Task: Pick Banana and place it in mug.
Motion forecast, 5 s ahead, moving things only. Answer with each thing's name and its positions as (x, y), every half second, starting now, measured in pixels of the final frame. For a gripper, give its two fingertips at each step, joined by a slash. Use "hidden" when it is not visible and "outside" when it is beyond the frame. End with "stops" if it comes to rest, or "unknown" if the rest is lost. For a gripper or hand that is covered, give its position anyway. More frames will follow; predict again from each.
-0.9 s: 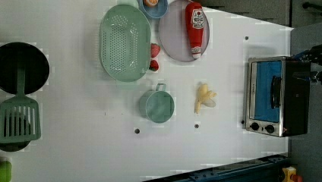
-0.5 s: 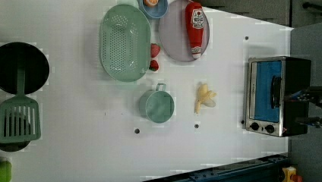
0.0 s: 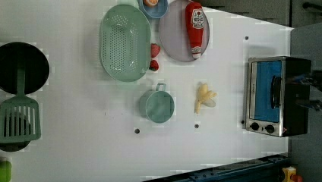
yellow peeled toy banana: (204, 98) (204, 98) (204, 98) (203, 100) (205, 100) (224, 90) (251, 81) (251, 89) (213, 103) (181, 114) (169, 115)
black two-finger gripper: (286, 80)/(296, 103) (237, 82)/(252, 95) (219, 92)/(235, 96) (203, 98)/(218, 100) (196, 100)/(208, 101) (217, 88)/(226, 90) (243, 79)/(252, 82) (242, 86)/(252, 89) (205, 98)/(215, 101) (174, 111)/(184, 112) (185, 105)/(197, 111)

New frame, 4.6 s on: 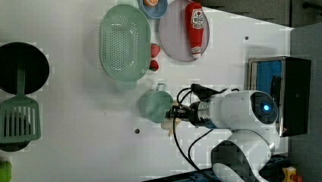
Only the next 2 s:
yellow peeled toy banana: (173, 117) (168, 115) (163, 112) (158, 110) (158, 110)
black two-finger gripper: (166, 114)/(177, 115) (193, 102)/(206, 109) (219, 89)/(235, 103) (245, 77)/(263, 97) outside

